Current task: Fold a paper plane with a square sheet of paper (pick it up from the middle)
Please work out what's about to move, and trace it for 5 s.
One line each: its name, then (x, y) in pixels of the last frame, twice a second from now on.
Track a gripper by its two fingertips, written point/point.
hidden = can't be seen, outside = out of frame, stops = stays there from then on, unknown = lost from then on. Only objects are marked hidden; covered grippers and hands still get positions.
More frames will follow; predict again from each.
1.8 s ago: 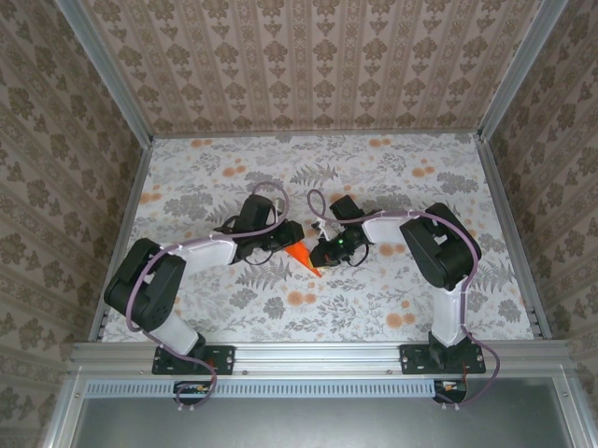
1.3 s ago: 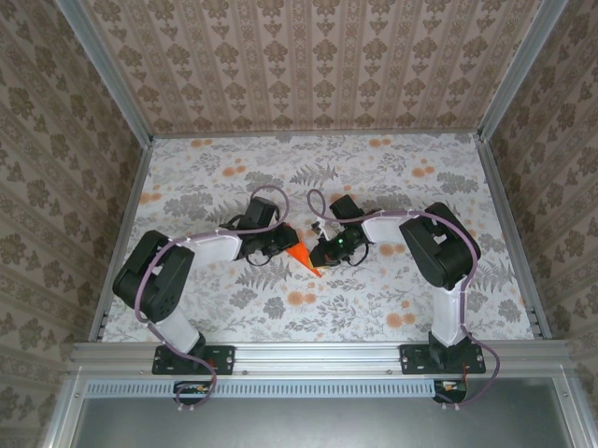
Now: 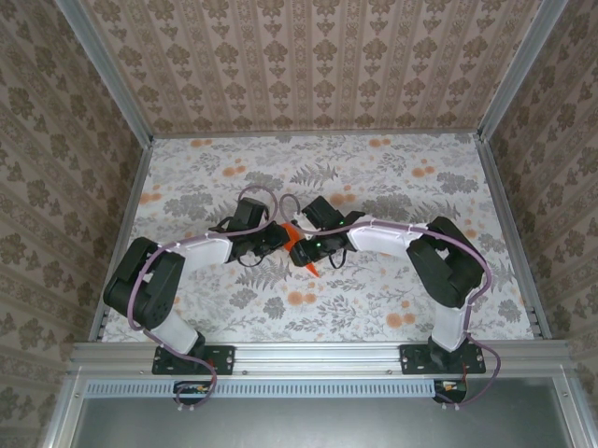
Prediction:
orange paper plane: (292, 246) (291, 245) (286, 247) (281, 249) stops
robot's left gripper: (283, 241)/(287, 239) (281, 241)/(284, 239) (257, 245)/(260, 242) (265, 242)/(268, 239) (273, 242)/(275, 241) (277, 244)/(279, 243) (276, 245)/(278, 244) (276, 245)/(278, 244) (276, 245)/(278, 244) (276, 242)/(278, 241) (280, 251)/(282, 250)
robot's right gripper: (295, 259)/(307, 253) (292, 252)/(294, 250) (286, 260)/(287, 259) (284, 254)/(285, 254) (284, 259)/(286, 259) (283, 259)/(288, 259) (294, 266)/(302, 263) (290, 271)/(297, 267) (291, 269)/(295, 266) (292, 269)/(293, 268) (291, 270)/(292, 270)

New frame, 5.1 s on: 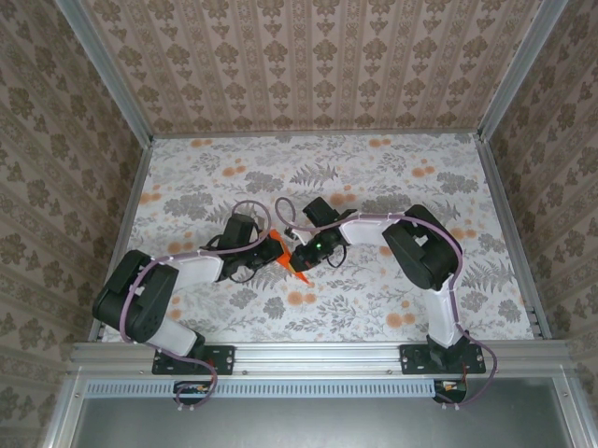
robot's right gripper: (291, 270)/(292, 269) (291, 269)/(291, 269) (291, 269)/(291, 269) (291, 270)/(291, 269) (291, 269)/(295, 269) (298, 274)/(299, 274) (294, 262)/(297, 262) (290, 272)/(292, 272) (293, 274)/(294, 274) (296, 276)/(298, 276) (308, 283)/(309, 283)

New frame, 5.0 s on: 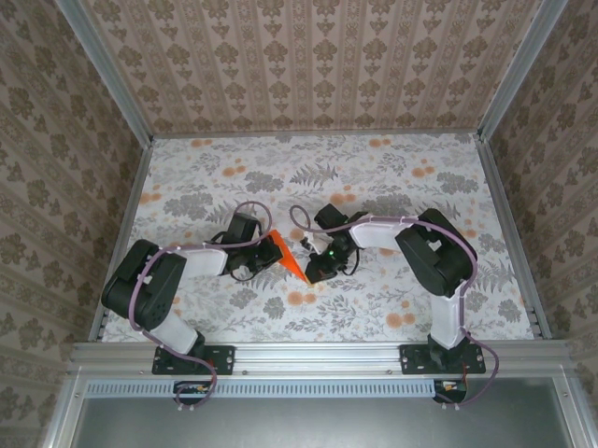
robot's left gripper: (279, 257)/(280, 257) (280, 255)/(280, 255) (280, 254)/(281, 253) (289, 256)/(289, 256) (287, 257)/(287, 257) (269, 243)/(269, 243) (264, 243)/(264, 243) (253, 237)/(253, 237) (260, 235)/(261, 235) (289, 252)/(289, 252) (286, 250)/(286, 250)
robot's right gripper: (308, 283)/(309, 283) (296, 268)/(297, 268) stops

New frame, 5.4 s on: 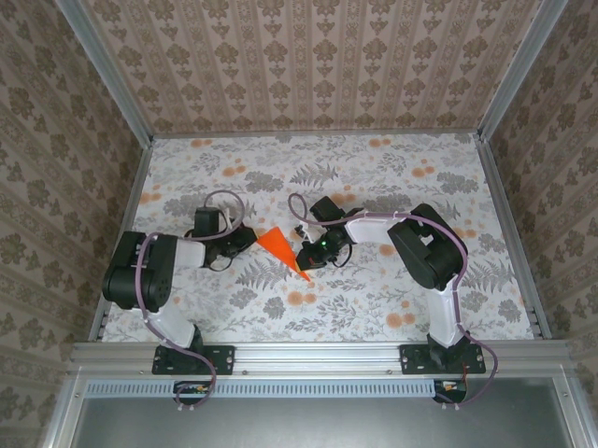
robot's left gripper: (256, 237)/(256, 237) (250, 227)/(251, 227) (278, 250)/(278, 250) (282, 252)/(282, 252) (283, 251)/(283, 251) (284, 251)/(285, 251) (276, 239)/(291, 234) (272, 247)/(292, 242) (269, 250)/(293, 245) (268, 252)/(290, 248) (265, 255)/(285, 249)
robot's right gripper: (300, 270)/(300, 270) (300, 269)/(301, 269) (296, 269)/(297, 269) (288, 258)/(289, 258) (292, 264)/(293, 264) (316, 277)/(317, 277) (321, 251)/(341, 250) (331, 247)/(354, 247) stops

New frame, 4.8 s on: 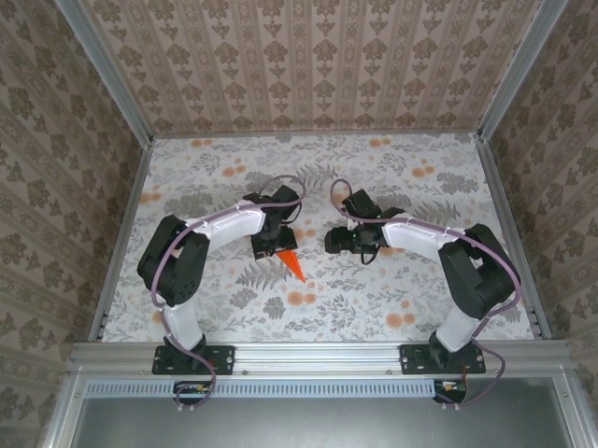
orange paper plane: (285, 254) (285, 253) (285, 254) (292, 239) (308, 236) (313, 243) (309, 245) stops
robot's left gripper: (265, 254)/(286, 249) (265, 256)/(280, 250) (266, 257)/(274, 253) (277, 237)/(277, 237) (308, 225)/(308, 225) (297, 244)/(297, 244) stops
robot's right gripper: (330, 247)/(353, 247) (329, 249)/(352, 249) (329, 249)/(352, 250) (332, 241)/(355, 244) (333, 231)/(353, 237) (320, 245)/(334, 248) (307, 248)/(318, 248) (308, 253)/(320, 253) (308, 256)/(317, 256) stops

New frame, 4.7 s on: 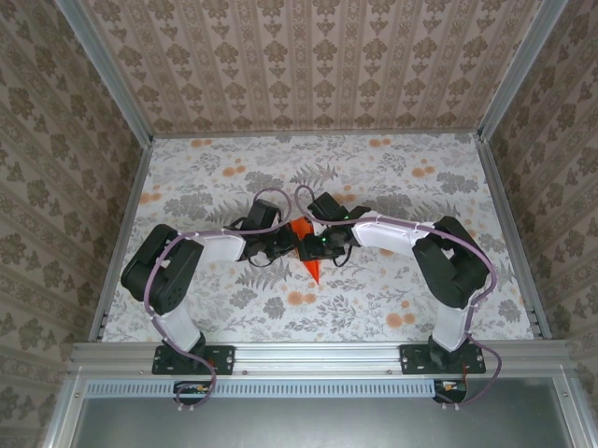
orange paper plane: (308, 246) (309, 246) (310, 246) (315, 245) (329, 234) (331, 236) (327, 223) (321, 203) stops
robot's left gripper: (298, 244)/(298, 244) (299, 243)/(299, 243) (299, 243)/(299, 243) (289, 242)/(299, 235) (259, 242)/(283, 229) (254, 247)/(280, 233) (251, 248)/(277, 233) (248, 248)/(275, 234) (233, 243)/(260, 227) (194, 215)/(224, 200) (152, 232)/(184, 217)
robot's right gripper: (302, 257)/(314, 256) (306, 258)/(316, 256) (310, 253)/(316, 253) (317, 253)/(320, 252) (331, 240)/(335, 239) (331, 245)/(337, 244) (327, 230)/(328, 230) (324, 214)/(327, 214) (322, 213)/(329, 213) (327, 183)/(348, 185) (419, 189)/(454, 201)

